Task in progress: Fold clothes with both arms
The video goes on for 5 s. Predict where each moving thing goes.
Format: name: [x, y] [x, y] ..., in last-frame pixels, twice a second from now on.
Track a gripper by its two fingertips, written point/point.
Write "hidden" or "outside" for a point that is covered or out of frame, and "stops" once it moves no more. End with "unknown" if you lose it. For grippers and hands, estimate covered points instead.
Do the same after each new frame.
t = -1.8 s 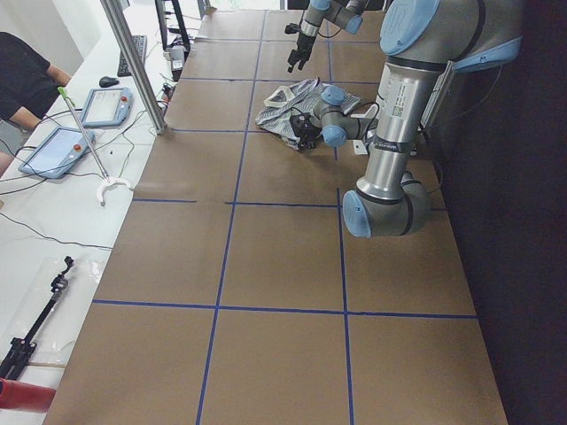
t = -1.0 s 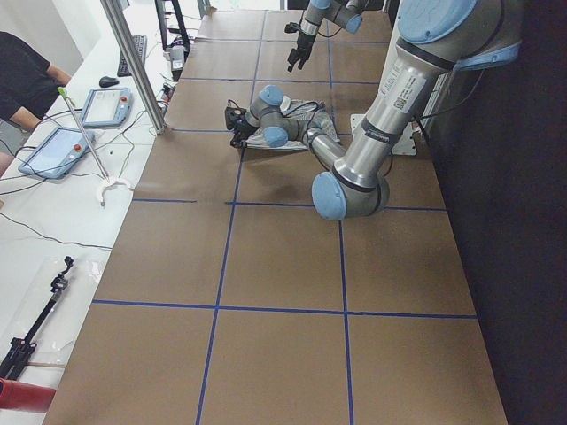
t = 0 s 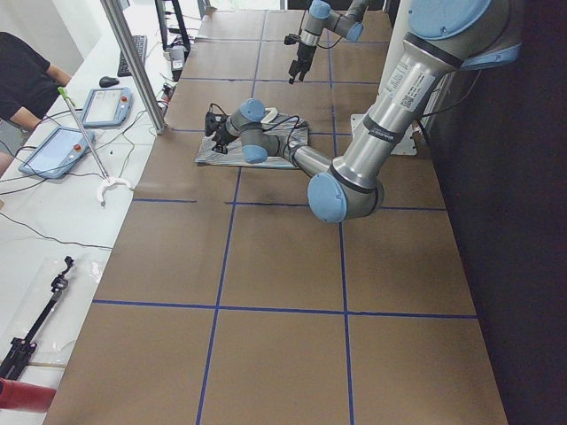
robot's left gripper: [213, 151]/[213, 142] [231, 156]/[231, 146] stops
robot's right gripper: [292, 86]/[301, 83] [301, 113]/[308, 105] [306, 127]/[308, 115] [307, 127]/[308, 115] [307, 116]/[306, 103] [302, 116]/[301, 104] [296, 126]/[296, 114] [295, 130]/[294, 121] [295, 128]/[295, 125] [296, 122]/[296, 122] [297, 118]/[297, 118]

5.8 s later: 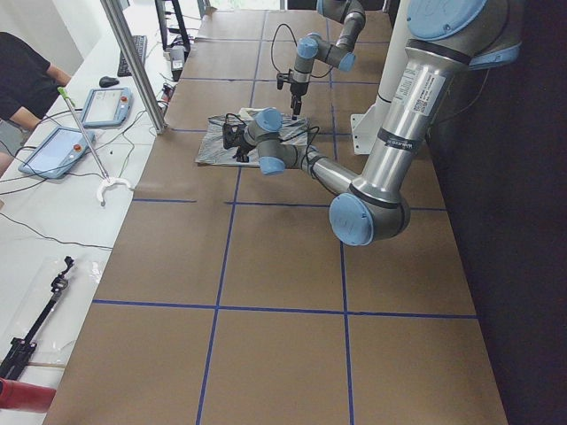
robot's right gripper: [295, 122]/[294, 111] [298, 127]/[296, 120] [296, 123]/[296, 123] [297, 117]/[297, 117] [299, 118]/[298, 117] [298, 119]/[298, 115] [298, 120]/[299, 115] [297, 120]/[302, 115] [297, 121]/[303, 115] [296, 122]/[303, 116] [295, 126]/[302, 120]

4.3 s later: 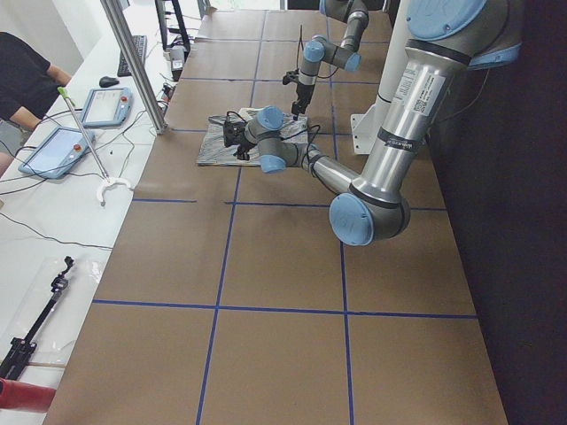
robot's left gripper: [236, 156]/[235, 146] [236, 155]/[235, 145] [236, 154]/[235, 143] [236, 153]/[235, 142] [237, 152]/[236, 142] [274, 149]/[271, 137] [303, 158]/[298, 147] [306, 163]/[302, 153] [308, 165]/[304, 155] [309, 168]/[304, 159] [307, 166]/[305, 161]

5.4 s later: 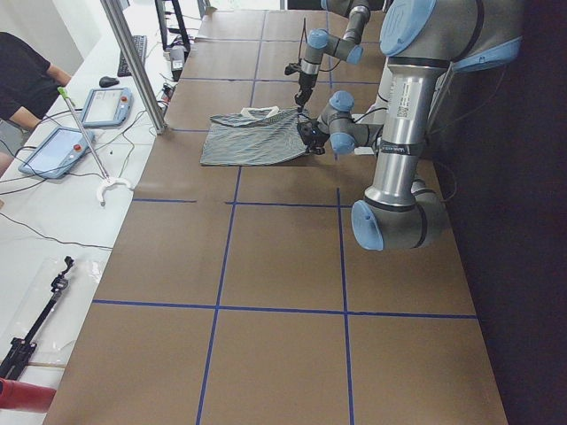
robot's left gripper: [308, 153]/[307, 153] [318, 118]/[317, 118] [289, 118]/[289, 117] [258, 130]/[258, 129] [222, 148]/[222, 146] [219, 151]/[219, 142] [244, 136]/[244, 136] [254, 139]/[254, 139] [230, 143]/[230, 143] [210, 139]/[210, 139] [223, 146]/[223, 146]
robot's right gripper: [301, 114]/[301, 113] [308, 93]/[308, 93] [279, 92]/[279, 92] [255, 100]/[256, 100] [228, 112]/[234, 110] [216, 100]/[230, 96] [224, 93]/[236, 91] [227, 93]/[240, 91] [231, 94]/[243, 91] [234, 98]/[246, 95] [240, 89]/[250, 86]

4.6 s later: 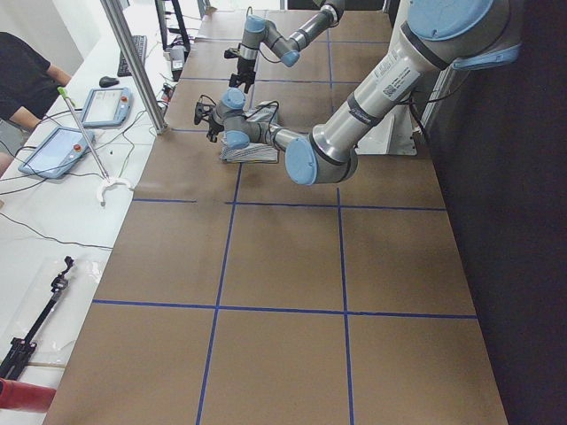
robot's left gripper: [210, 138]/[210, 138] [226, 149]/[226, 149] [209, 187]/[209, 187] [172, 232]/[173, 232] [227, 285]/[232, 272] [249, 293]/[257, 262] [258, 280]/[267, 250] [253, 272]/[264, 243] stops
robot's right gripper: [235, 99]/[247, 96] [241, 85]/[251, 82] [250, 45]/[256, 41] [264, 14]/[266, 7] [280, 13]/[278, 6] [279, 14]/[276, 7] [275, 15]/[273, 7] stops

